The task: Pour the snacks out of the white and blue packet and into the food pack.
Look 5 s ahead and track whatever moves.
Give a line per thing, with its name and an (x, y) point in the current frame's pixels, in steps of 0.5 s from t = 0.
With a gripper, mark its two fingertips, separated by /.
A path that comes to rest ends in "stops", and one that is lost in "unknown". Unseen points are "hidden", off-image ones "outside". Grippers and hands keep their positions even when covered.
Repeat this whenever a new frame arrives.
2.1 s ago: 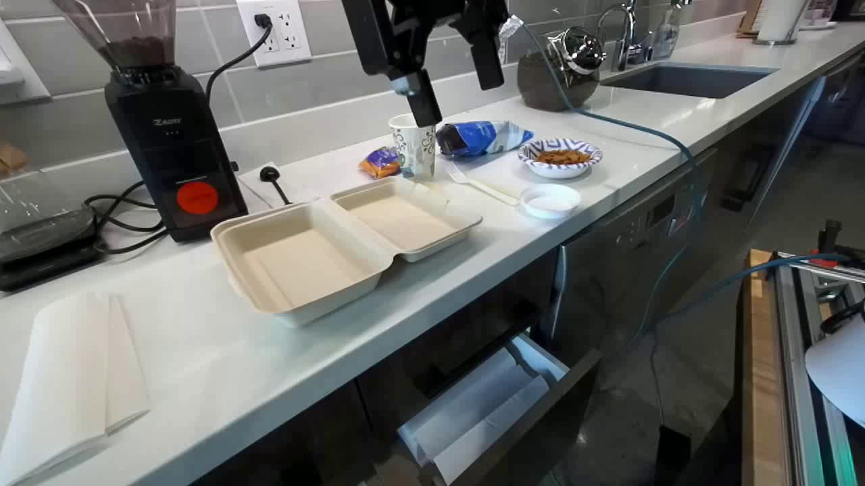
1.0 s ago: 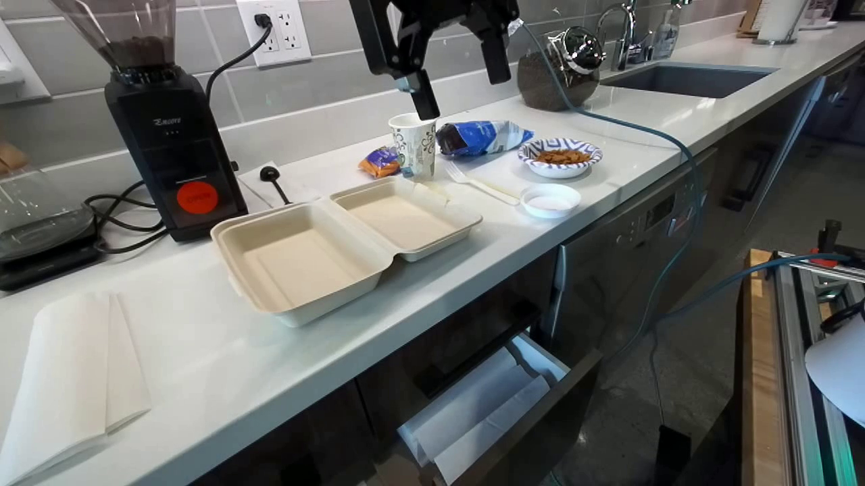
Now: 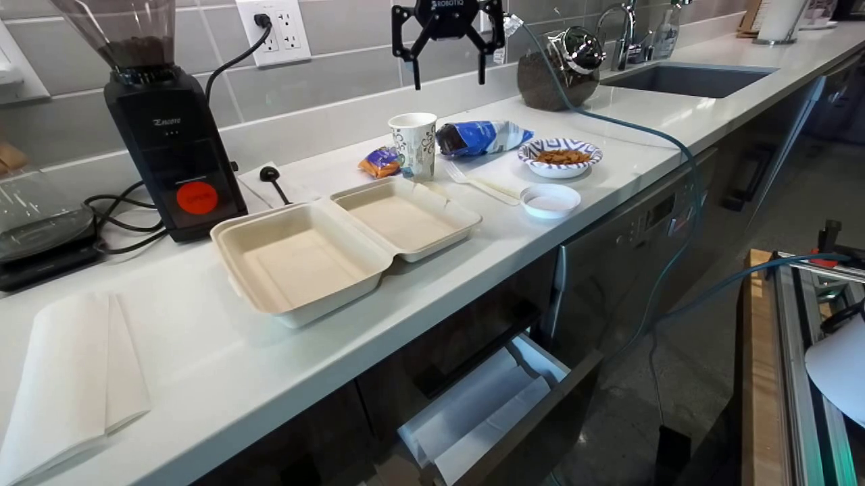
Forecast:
gripper: (479, 83)/(422, 89) (485, 81)/(430, 86) (495, 82)/(449, 83) (508, 88)/(467, 88) (510, 104)/(471, 105) (505, 120)/(469, 118) (500, 130)/(467, 127) (485, 136)/(468, 134) (474, 136)/(474, 136) (477, 119)/(466, 117) (504, 100)/(476, 94)

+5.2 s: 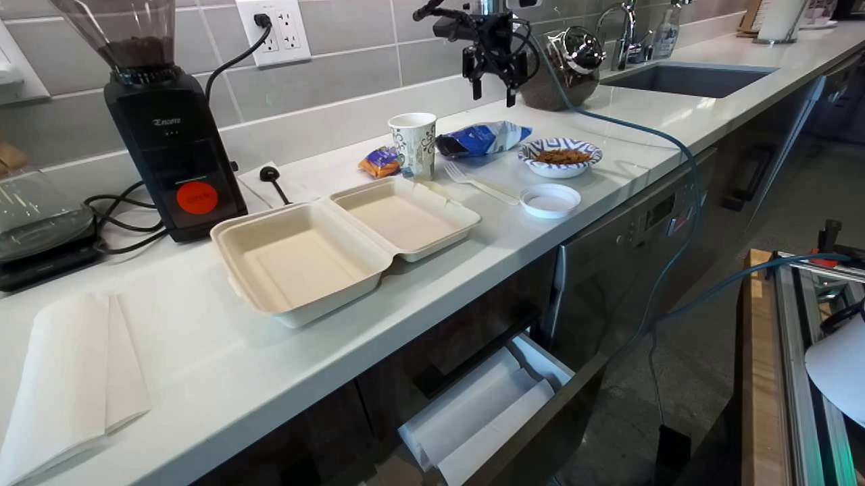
white and blue snack packet: (481, 139) (480, 140) (479, 140) (475, 140) (471, 137) (469, 125) (476, 92) (472, 62) (455, 44) (426, 35) (412, 42)
gripper: (511, 105)/(480, 99) (511, 122)/(480, 116) (502, 131)/(476, 124) (493, 132)/(483, 129) (488, 130)/(487, 130) (484, 116)/(484, 116) (495, 82)/(495, 82) (494, 50)/(493, 49) (479, 27)/(478, 27) (445, 19)/(444, 19) (417, 26)/(417, 26)

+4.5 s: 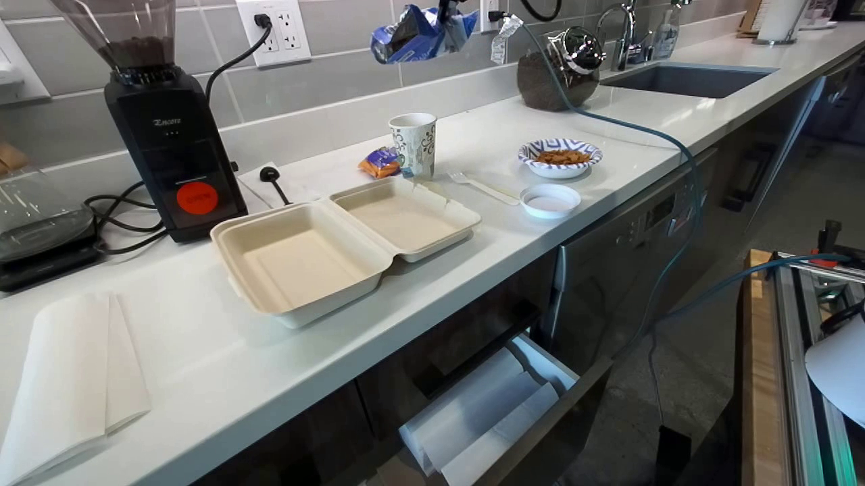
white and blue snack packet: (423, 35) (411, 42) (399, 50) (387, 55) (381, 54) (375, 63) (358, 86) (346, 97) (317, 108) (295, 108) (282, 97)
gripper: (442, 20)/(441, 19) (417, 26)/(416, 25) (414, 25)/(413, 25) (397, 29)/(396, 29) (387, 24)/(386, 24) (383, 33)/(382, 33) (359, 51)/(358, 51) (345, 63)/(344, 63) (319, 77)/(317, 77) (292, 68)/(290, 68) (282, 57)/(281, 57)

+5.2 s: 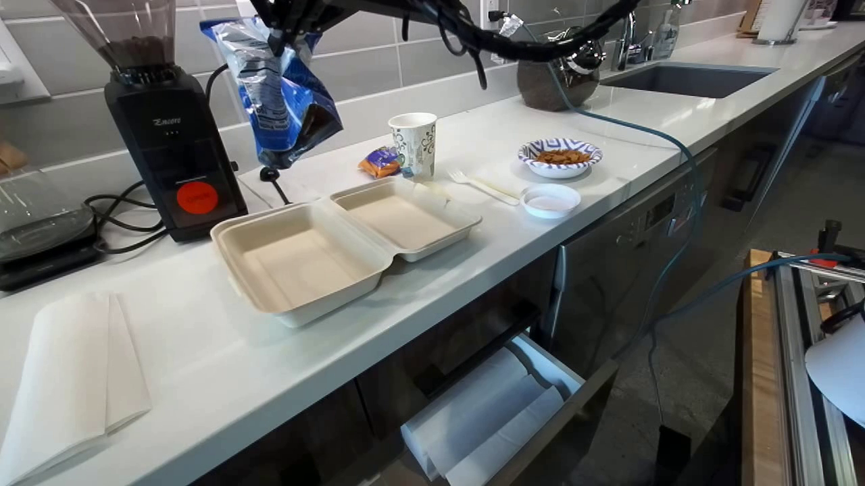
white and blue snack packet: (277, 92) (274, 101) (276, 116) (277, 123) (287, 142) (304, 144) (318, 104) (332, 63) (354, 38) (397, 32) (451, 26)
gripper: (276, 49)/(275, 49) (272, 56)/(271, 56) (277, 79)/(276, 79) (277, 83)/(276, 83) (285, 99)/(284, 99) (305, 141)/(304, 141) (291, 115)/(290, 114) (332, 38)/(330, 37) (356, 11)/(355, 11) (410, 5)/(409, 5) outside

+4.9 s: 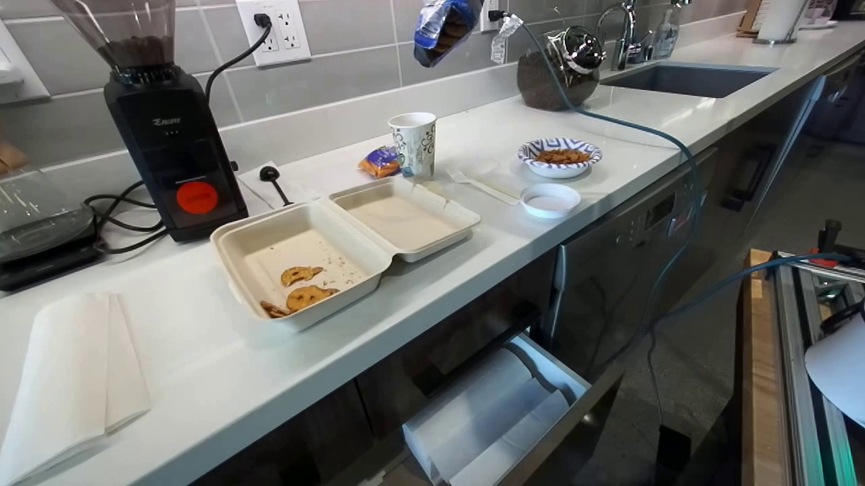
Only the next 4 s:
white and blue snack packet: (447, 23) (473, 44) (483, 77) (485, 106) (482, 123) (482, 137) stops
gripper: outside (479, 20)/(478, 20) (485, 60)/(485, 61) (488, 93)/(488, 93) (483, 106)/(483, 106) (483, 115)/(478, 116) (489, 101)/(462, 104) (488, 77)/(449, 80) (496, 50)/(455, 52)

